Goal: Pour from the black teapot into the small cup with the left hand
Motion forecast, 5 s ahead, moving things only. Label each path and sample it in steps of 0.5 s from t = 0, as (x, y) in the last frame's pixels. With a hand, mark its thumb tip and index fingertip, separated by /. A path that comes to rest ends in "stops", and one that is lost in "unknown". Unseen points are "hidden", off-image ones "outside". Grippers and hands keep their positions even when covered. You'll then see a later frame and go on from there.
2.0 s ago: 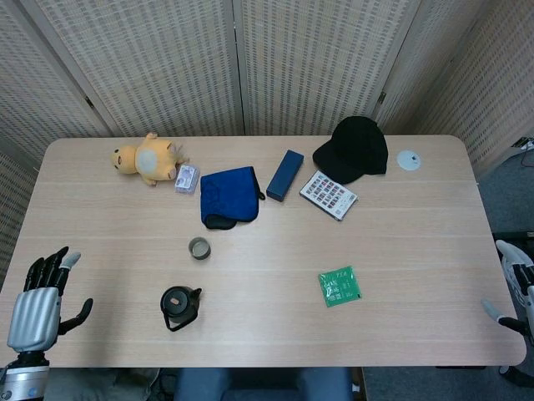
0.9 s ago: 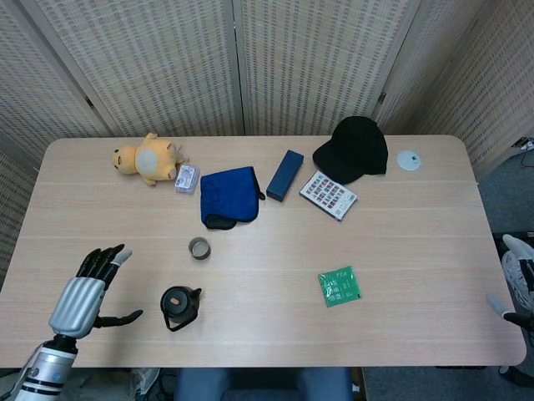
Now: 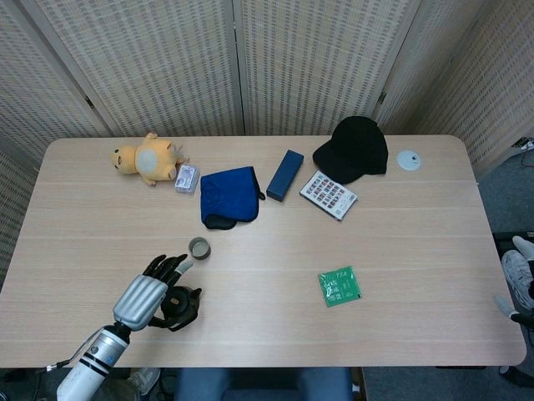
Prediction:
black teapot: (179, 307) (179, 307) (179, 307) (179, 306) (175, 292) (173, 273) (172, 254) (173, 246) stops
left robot hand: (180, 322)/(192, 263) (189, 332)/(207, 274) (194, 333)/(213, 277) (186, 329)/(202, 272) (174, 314)/(187, 259) (167, 295)/(176, 241) (162, 276)/(169, 222) (154, 267)/(157, 214) (161, 281)/(167, 242) (167, 287)/(173, 253) (164, 285)/(169, 254)

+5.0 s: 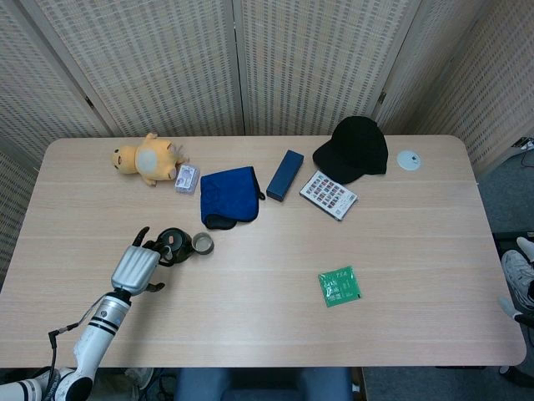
black teapot: (173, 246) (173, 246) (173, 246) (174, 247) (174, 250) (174, 251) (173, 252) (172, 257) (173, 263) (172, 277) (164, 270)
left robot hand: (164, 285)/(169, 254) (162, 285)/(166, 254) (163, 286)/(168, 256) (164, 290)/(169, 258) (166, 292)/(171, 261) (165, 295)/(170, 263) (166, 297)/(169, 265) (170, 296)/(168, 268) (189, 287)/(169, 269) (191, 278)/(173, 272) (184, 267)/(163, 267)

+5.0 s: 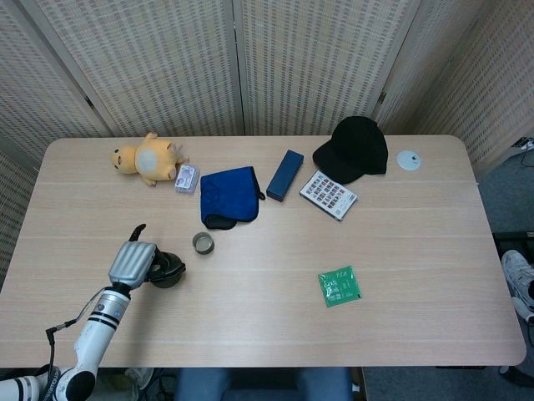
black teapot: (164, 270) (156, 266) (155, 265) (159, 263) (173, 252) (173, 239) (175, 237) (175, 235) (174, 232) stops
left robot hand: (184, 267)/(163, 267) (173, 258)/(151, 264) (170, 250)/(151, 262) (171, 249)/(153, 259) (186, 241)/(168, 249) (190, 231)/(175, 239) (194, 232)/(180, 238) (198, 231)/(184, 236) (200, 231)/(185, 236) stops

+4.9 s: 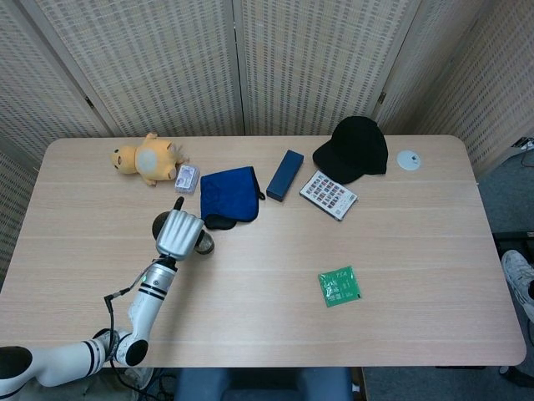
black teapot: (174, 229) (172, 227) (170, 227) (169, 227) (169, 228) (169, 229) (171, 232) (171, 234) (164, 243) (155, 250) (161, 253)
left robot hand: (203, 233)/(186, 236) (203, 232)/(185, 235) (201, 232)/(184, 235) (200, 232)/(183, 235) (200, 232)/(183, 235) (200, 232)/(183, 235) (196, 229)/(181, 235) (187, 222)/(170, 233) (171, 222)/(152, 237) (166, 229)/(144, 243) (171, 238)/(150, 248)

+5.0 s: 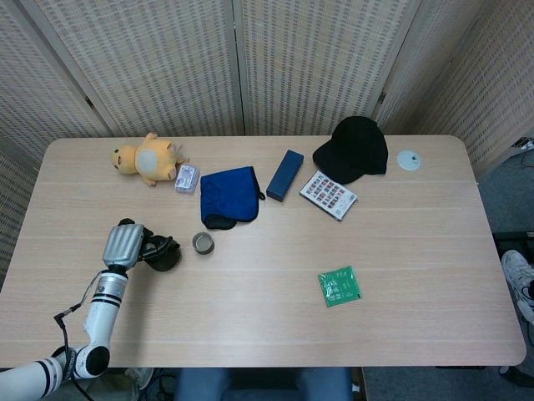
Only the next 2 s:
left robot hand: (171, 238)/(150, 248) (174, 244)/(155, 244) (169, 245)/(156, 226) (142, 258)/(125, 235) (127, 283)/(110, 251)

